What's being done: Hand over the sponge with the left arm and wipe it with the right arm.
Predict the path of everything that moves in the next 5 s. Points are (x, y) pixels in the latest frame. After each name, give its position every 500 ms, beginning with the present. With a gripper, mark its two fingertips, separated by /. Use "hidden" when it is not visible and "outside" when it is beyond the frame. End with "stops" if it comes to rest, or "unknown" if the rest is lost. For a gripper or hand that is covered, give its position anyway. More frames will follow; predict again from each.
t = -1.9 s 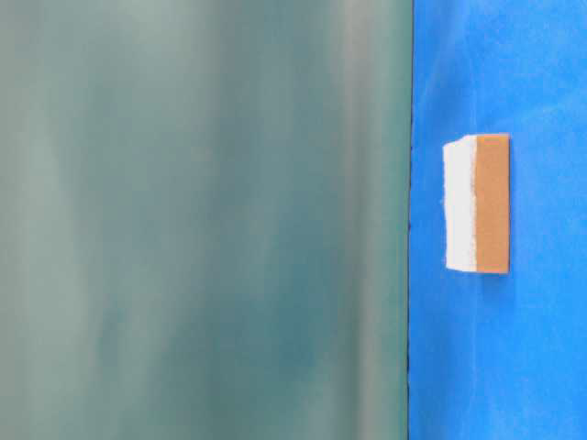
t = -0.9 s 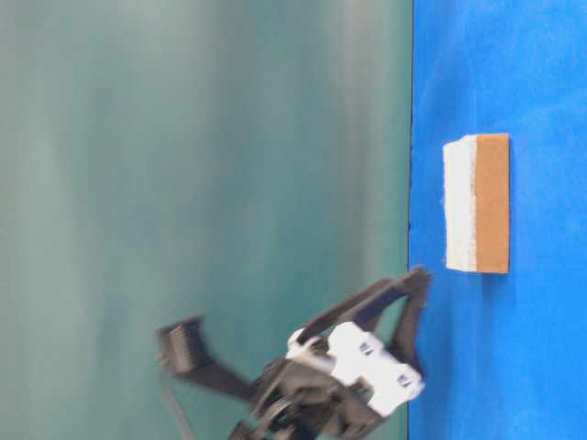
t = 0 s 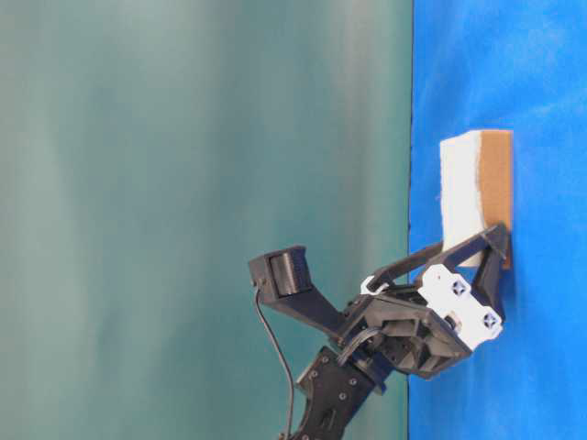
orange and white sponge: (476, 199) (434, 211) (354, 215) (333, 220) (324, 222) (325, 222) (334, 226) (349, 232) (346, 233) (384, 220) (459, 199)
left gripper: (504, 226)/(475, 233) (440, 245)/(431, 245) (363, 258)/(354, 260) (344, 270)/(336, 270) (337, 275)/(328, 274) (337, 275)/(329, 275) (340, 276)/(331, 276) (343, 278)/(333, 277) (335, 276)/(324, 275) (306, 304)/(294, 302) (265, 358)/(252, 354)
right gripper: outside outside outside outside (147, 9)/(161, 5) (224, 120)/(232, 113) (304, 195)/(305, 187) (352, 203)/(346, 197) (348, 202)/(343, 197) (383, 189)/(377, 185) (459, 169)/(452, 168)

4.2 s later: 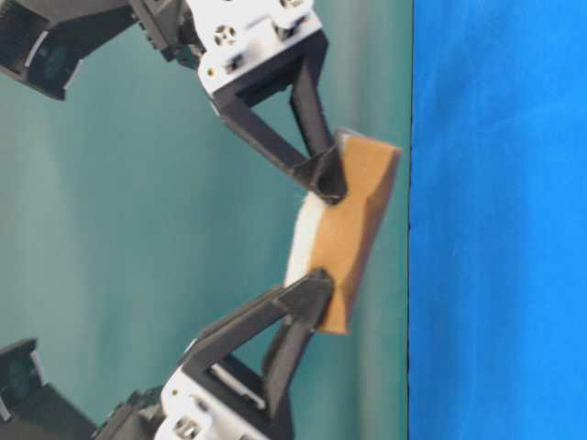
orange and white sponge: (341, 232) (416, 211) (491, 190) (566, 170) (549, 177) (531, 185) (526, 189) (576, 182) (585, 181) stops
left gripper: (328, 274)/(317, 273) (288, 327)/(276, 325) (248, 381)/(234, 376) (208, 434)/(192, 428) stops
right gripper: (339, 200)/(335, 195) (416, 180)/(410, 178) (492, 160)/(484, 160) (568, 140)/(559, 142) (551, 150)/(543, 151) (533, 159)/(526, 159) (529, 165)/(522, 164) (576, 156)/(574, 156) (585, 153)/(585, 154) stops

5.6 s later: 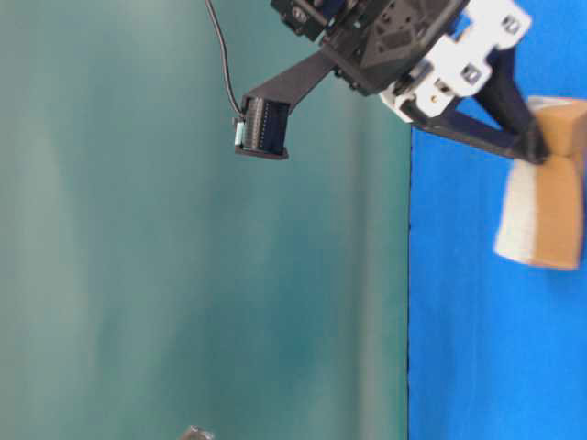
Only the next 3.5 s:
orange and white sponge: (545, 182) (533, 183) (536, 187) stops
right gripper: (543, 161)/(536, 160) (531, 161)/(525, 160) (542, 164)/(520, 164) (533, 169)/(498, 168) (439, 168)/(412, 166) (310, 155)/(300, 154) (249, 109)/(241, 109) (143, 18)/(138, 17)

